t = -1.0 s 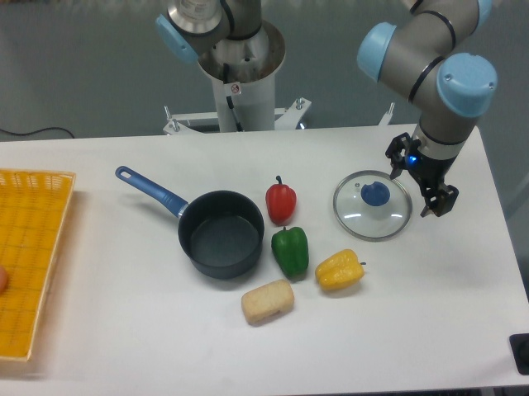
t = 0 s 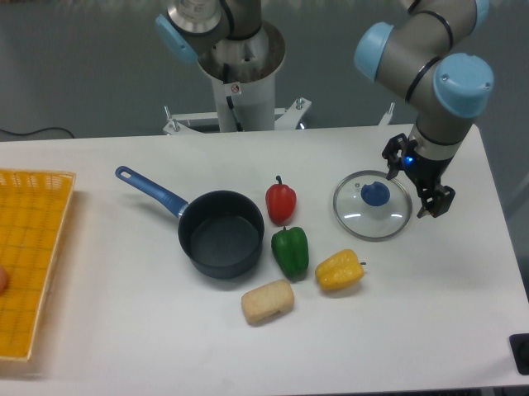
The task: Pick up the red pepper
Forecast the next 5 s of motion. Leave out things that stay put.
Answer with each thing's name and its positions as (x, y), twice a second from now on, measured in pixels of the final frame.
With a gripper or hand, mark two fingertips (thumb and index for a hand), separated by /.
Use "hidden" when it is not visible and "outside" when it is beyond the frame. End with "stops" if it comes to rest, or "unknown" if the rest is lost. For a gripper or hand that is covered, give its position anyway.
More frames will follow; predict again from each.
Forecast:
yellow pepper: (340, 271) (340, 271) (340, 271) (331, 270) (312, 270) (305, 270) stops
human hand: outside outside outside (347, 313)/(357, 303) (366, 286)/(381, 274) (373, 280)/(388, 268) outside outside outside outside outside
gripper: (421, 213)/(392, 179) (413, 219)/(385, 184) (407, 224)/(378, 189) (402, 221)/(374, 186) (384, 212)/(357, 178) (371, 197)/(339, 168) (348, 194)/(310, 173) (332, 192)/(293, 172) (317, 186)/(280, 166) (311, 189)/(273, 171) (306, 199)/(268, 183)

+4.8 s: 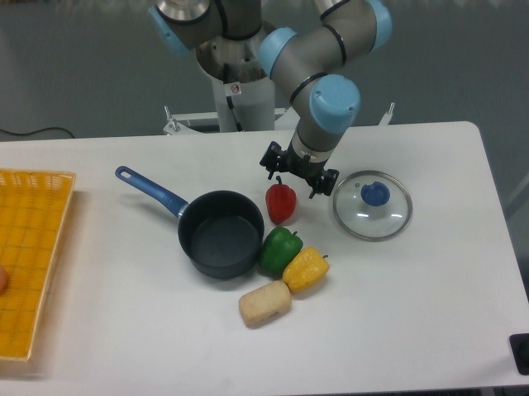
red pepper: (281, 202) (281, 202) (281, 202) (281, 202) (281, 202) (281, 202) (283, 204) (286, 205) (299, 202) (331, 201) (362, 200)
gripper: (310, 194)/(272, 177) (307, 199)/(269, 184) (301, 206)/(264, 191) (303, 206)/(265, 192) (301, 210)/(263, 195) (303, 213)/(266, 197) (300, 213)/(269, 200) (294, 212)/(278, 204) (306, 211)/(292, 204) (338, 210)/(325, 202) (374, 211)/(362, 200)

